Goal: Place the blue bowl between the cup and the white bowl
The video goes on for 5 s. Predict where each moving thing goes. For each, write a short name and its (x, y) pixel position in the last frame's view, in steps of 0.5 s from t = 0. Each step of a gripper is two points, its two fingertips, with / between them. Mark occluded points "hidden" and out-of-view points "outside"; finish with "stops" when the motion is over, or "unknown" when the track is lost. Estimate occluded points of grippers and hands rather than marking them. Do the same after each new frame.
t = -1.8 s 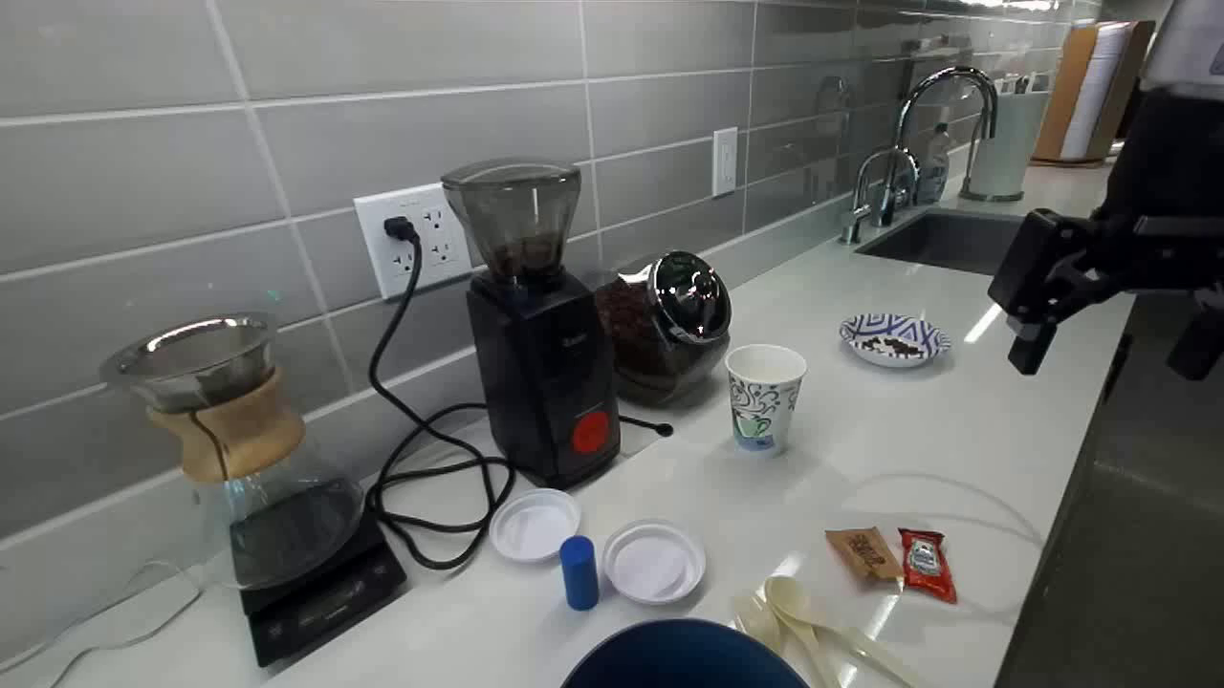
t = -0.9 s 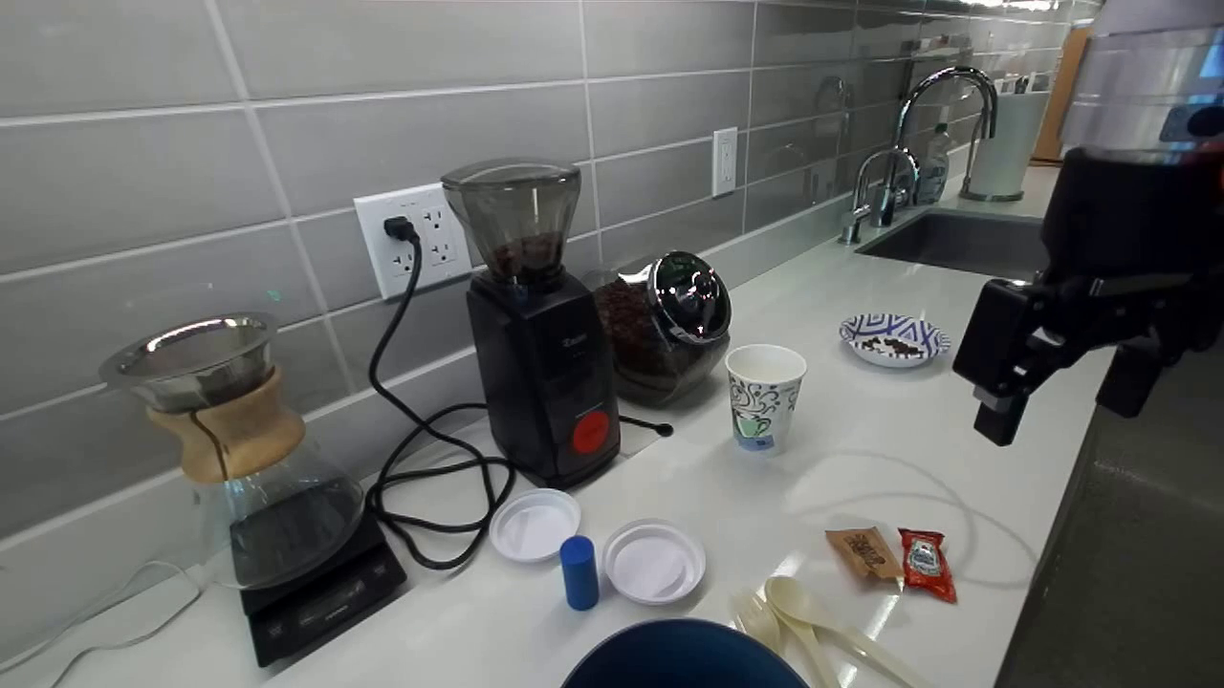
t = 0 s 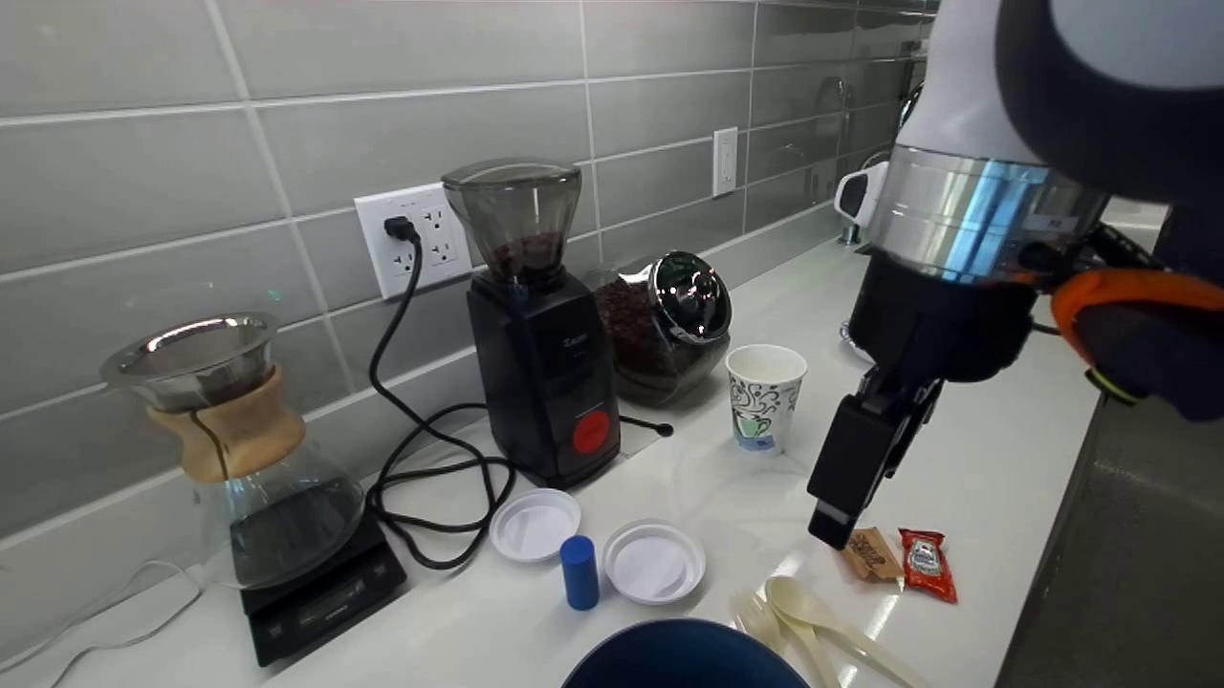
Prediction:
blue bowl: (687, 669) (687, 669) (687, 669) (687, 669) (685, 670) (684, 671) (683, 673) (683, 678) (689, 682) (720, 678) (766, 668)
gripper: (876, 469)/(829, 533) (871, 470)/(827, 534) (806, 490)/(772, 559) (751, 524)/(728, 600) (706, 563)/(686, 648) (694, 607)/(677, 686) (688, 647)/(682, 677) (700, 669)/(697, 685) (716, 683)/outside outside (795, 656)/(795, 661)

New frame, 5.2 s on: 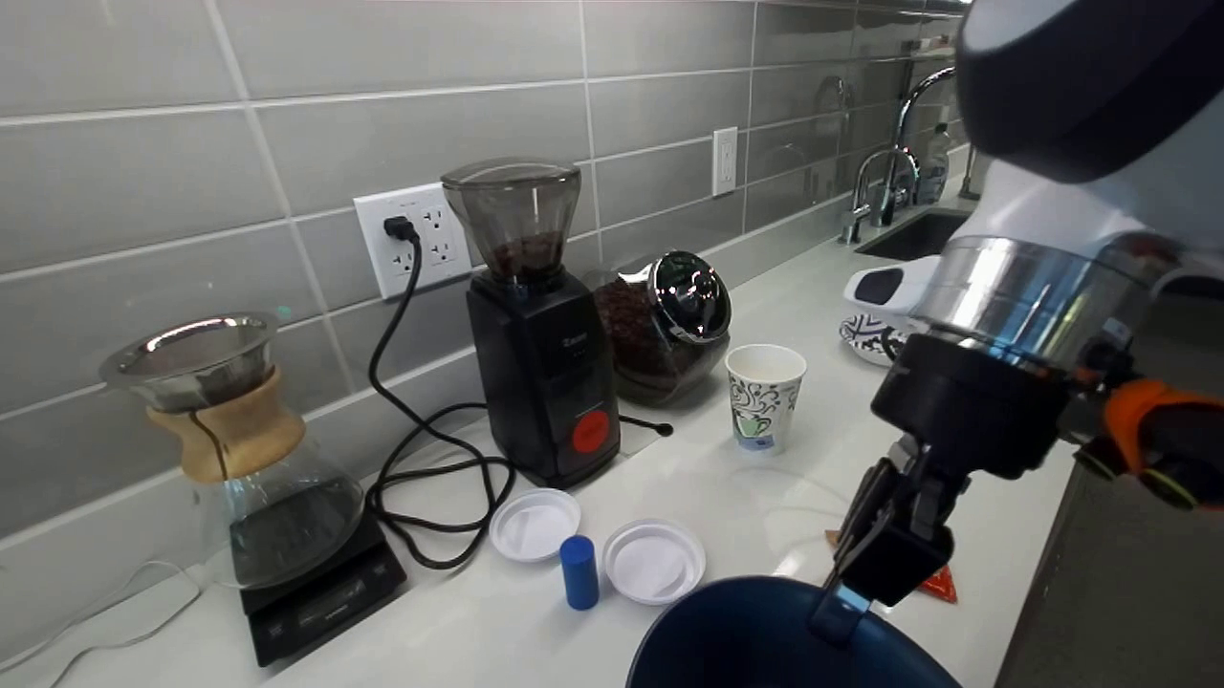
blue bowl: (788, 661) (933, 596) (1033, 477) (1036, 455) (1046, 374) (1048, 319) (972, 318) (896, 317) (841, 325) (816, 337) (803, 347)
gripper: (829, 633)/(829, 637) (975, 568)/(975, 569) (1080, 441)/(1079, 439) (1081, 440)/(1079, 438) (1131, 369)/(1128, 366) (1157, 339)/(1152, 335) (1072, 332)/(1068, 330) (955, 327)/(951, 325) (900, 330)/(897, 329) (877, 344)/(874, 342) (860, 351)/(857, 350)

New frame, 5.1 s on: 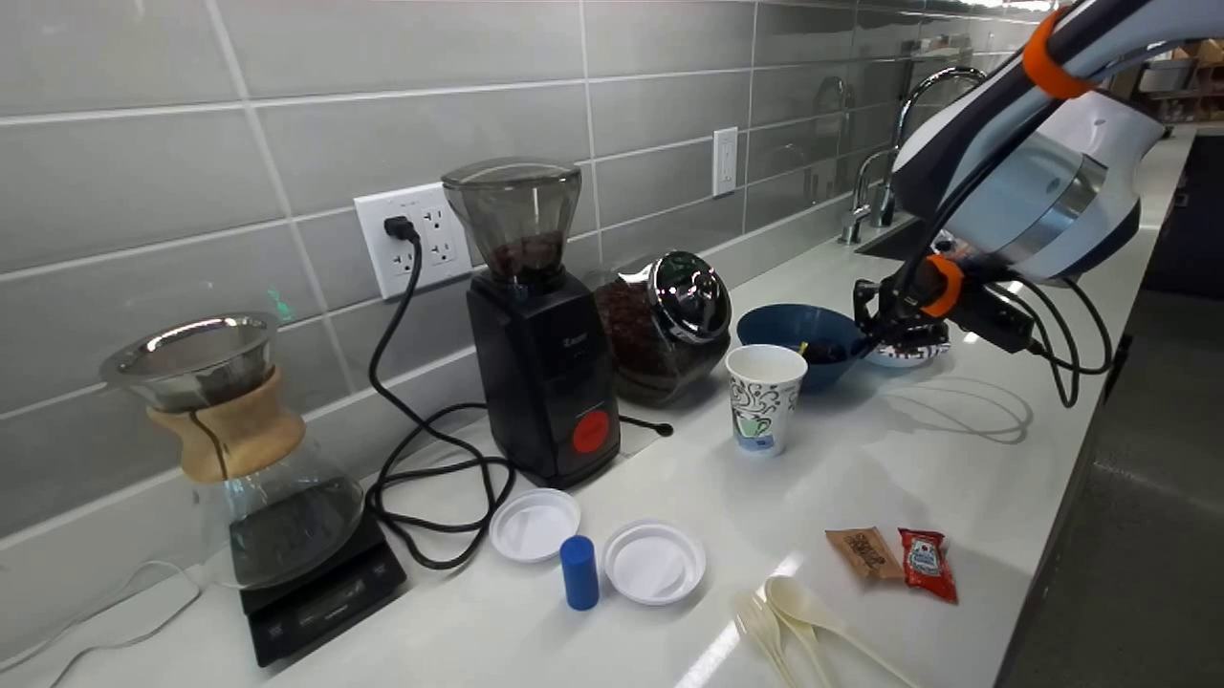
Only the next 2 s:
gripper: (859, 353)/(856, 352) (865, 357)/(848, 349) (917, 340)/(869, 315) (1132, 344)/(1051, 339) outside/(1143, 317)

